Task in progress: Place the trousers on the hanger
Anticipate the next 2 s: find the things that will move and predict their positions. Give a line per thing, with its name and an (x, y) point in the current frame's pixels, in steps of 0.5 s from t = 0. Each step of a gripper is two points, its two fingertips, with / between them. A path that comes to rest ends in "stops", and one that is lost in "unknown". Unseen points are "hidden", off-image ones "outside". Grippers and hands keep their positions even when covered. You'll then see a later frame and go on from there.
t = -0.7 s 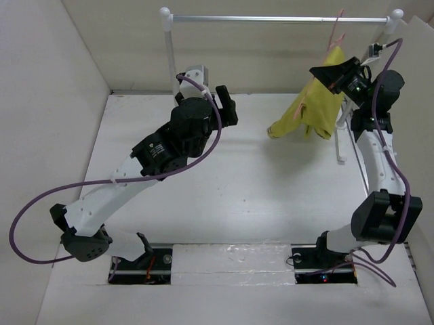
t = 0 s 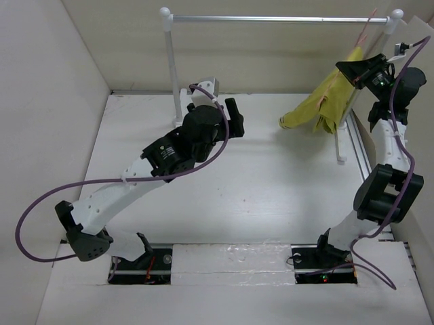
pink hanger: (344, 64) (350, 69) (352, 71) stops
robot's left gripper: (219, 118)/(242, 117) (228, 124)/(250, 123) (226, 123)/(255, 122) (212, 135)/(238, 131) unknown
robot's right gripper: (339, 62)/(339, 62) (344, 67)/(344, 69) (356, 72)/(364, 79) (320, 94)/(344, 87) unknown

